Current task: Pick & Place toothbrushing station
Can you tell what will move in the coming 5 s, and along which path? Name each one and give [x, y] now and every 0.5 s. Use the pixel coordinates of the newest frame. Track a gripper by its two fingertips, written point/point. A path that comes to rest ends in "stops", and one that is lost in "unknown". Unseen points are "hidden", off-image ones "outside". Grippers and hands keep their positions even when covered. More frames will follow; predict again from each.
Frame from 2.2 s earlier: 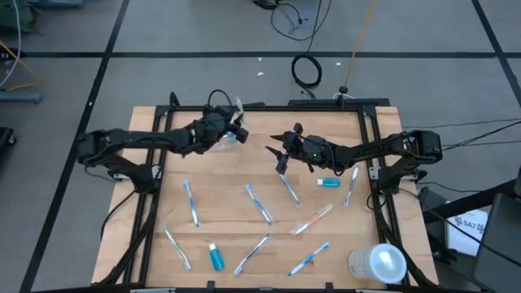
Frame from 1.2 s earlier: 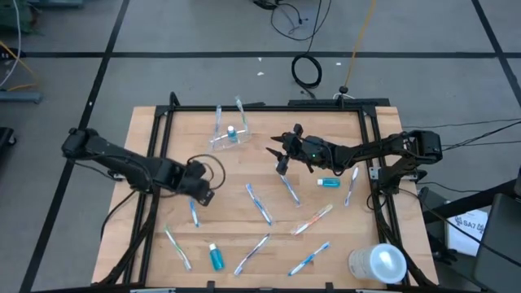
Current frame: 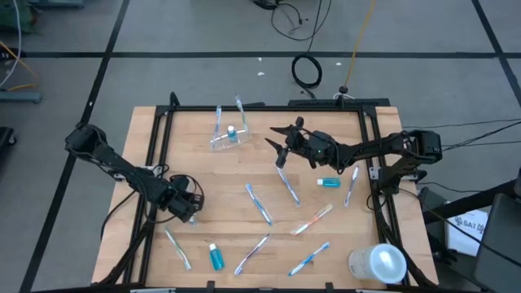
blue wrapped toothbrush: [191, 203] [202, 177] [203, 160] [204, 142] [205, 124] [208, 124] [210, 126] [212, 127] [214, 128] stops
robot's left gripper: [187, 198]/[192, 199] [205, 179]/[206, 180] [210, 143]/[211, 143] [219, 116]/[219, 116] [208, 122]/[209, 122] [211, 121]/[212, 121] [212, 126]/[215, 127] [214, 131]/[216, 133] [214, 130]/[217, 131] [213, 131]/[219, 134] [215, 131]/[222, 136]
robot's right gripper: [265, 137]/[270, 128] [265, 138]/[270, 129] [265, 138]/[270, 129] [265, 138]/[270, 129] [265, 139]/[269, 130] [266, 137]/[270, 128] [266, 134]/[271, 126] [266, 135]/[271, 126] [268, 141]/[273, 132] [268, 156]/[271, 148] [276, 164]/[279, 156]

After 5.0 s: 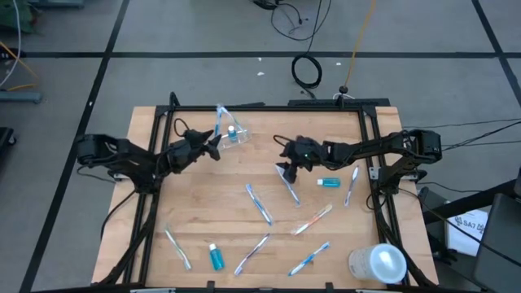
blue wrapped toothbrush: [287, 185] [287, 185] [286, 183] [285, 180] [284, 178] [260, 150] [250, 118] [239, 106] [239, 108] [230, 129] [228, 133]
robot's left gripper: [215, 131]/[222, 136] [223, 137]/[227, 144] [225, 141]/[227, 148] [225, 145]/[229, 151] [233, 141]/[235, 150] [239, 135]/[242, 144] [208, 109]/[216, 117] [200, 103]/[210, 111] [202, 106]/[212, 114] [215, 127]/[221, 136] [230, 134]/[234, 143]
robot's right gripper: [276, 164]/[279, 156] [283, 171]/[287, 165] [281, 176]/[285, 170] [278, 175]/[279, 173] [271, 172]/[271, 172] [258, 143]/[258, 143] [244, 112]/[244, 112] [235, 98]/[235, 98] [235, 101]/[235, 101] [224, 124]/[224, 124] [220, 138]/[220, 138]

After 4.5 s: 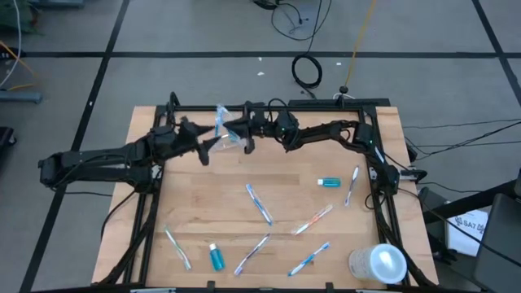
blue wrapped toothbrush: [230, 129] [228, 133] [226, 137] [225, 141] [224, 140] [225, 130] [232, 122] hidden hidden [236, 119] [236, 119]
robot's left gripper: [215, 127]/[221, 136] [230, 134]/[234, 143] [227, 136]/[230, 141] [228, 140]/[228, 141] [225, 138]/[225, 139] [228, 127]/[228, 127] [241, 114]/[241, 114] [244, 123]/[245, 124] [238, 113]/[243, 118] [234, 117]/[238, 124] [212, 169]/[217, 176]
robot's right gripper: [224, 124]/[224, 124] [220, 138]/[220, 138] [221, 133]/[221, 133] [220, 137]/[220, 136] [225, 139]/[224, 133] [267, 133]/[268, 125] [292, 130]/[295, 121] [290, 137]/[292, 129] [287, 155]/[288, 147] [287, 163]/[287, 155] [286, 162]/[287, 154]

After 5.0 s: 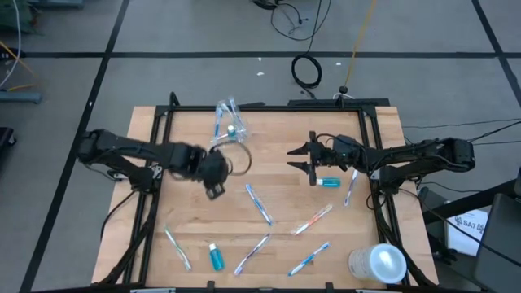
green wrapped toothbrush: [177, 248] [177, 248] [177, 248] [177, 248] [185, 247] [197, 229] [214, 188] [226, 158] [222, 135] [214, 129] [211, 129]
robot's left gripper: [212, 169]/[217, 176] [191, 215]/[190, 224] [187, 253]/[182, 261] [189, 252]/[183, 259] [192, 252]/[192, 252] [202, 241]/[202, 241] [221, 181]/[221, 182] [232, 156]/[232, 156] [227, 131]/[227, 131] [215, 121]/[215, 122] [211, 122]/[212, 122]

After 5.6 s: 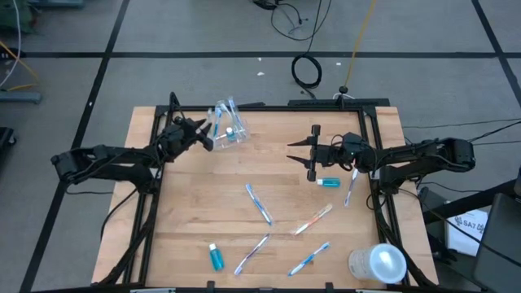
teal mouthwash bottle: [216, 257] [216, 257] [216, 257] [216, 257] [216, 257] [216, 257] [216, 257] [217, 257] [227, 233] [231, 189] [233, 155]
robot's left gripper: [207, 120]/[213, 124] [219, 127]/[223, 135] [229, 195]/[226, 204] [221, 230]/[217, 238] [215, 243]/[207, 252] [216, 245]/[208, 254] [216, 245]/[206, 253] [213, 247]/[210, 250] [222, 226]/[220, 230] [229, 183]/[226, 187] [222, 133]/[219, 137]

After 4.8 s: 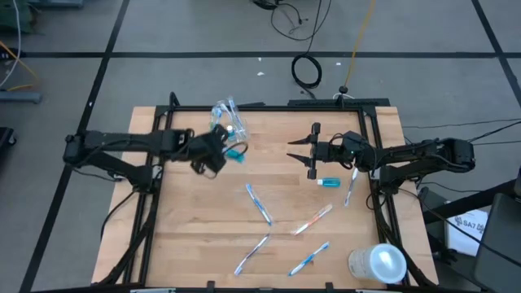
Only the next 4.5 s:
teal mouthwash bottle: [233, 155] hidden hidden hidden hidden hidden [219, 128] stops
robot's left gripper: [226, 147]/[224, 151] [220, 120]/[217, 123] [214, 116]/[211, 120] [221, 119]/[216, 121] [228, 122]/[219, 125] [233, 123]/[229, 130] [222, 137]/[223, 144] [234, 153]/[234, 160] stops
robot's right gripper: [287, 153]/[288, 143] [287, 153]/[288, 143] [287, 153]/[287, 144] [287, 153]/[288, 144] [286, 154]/[287, 144] [286, 156]/[287, 146] [286, 157]/[287, 148] [286, 160]/[287, 152] [292, 173]/[293, 165] [319, 185]/[322, 180]

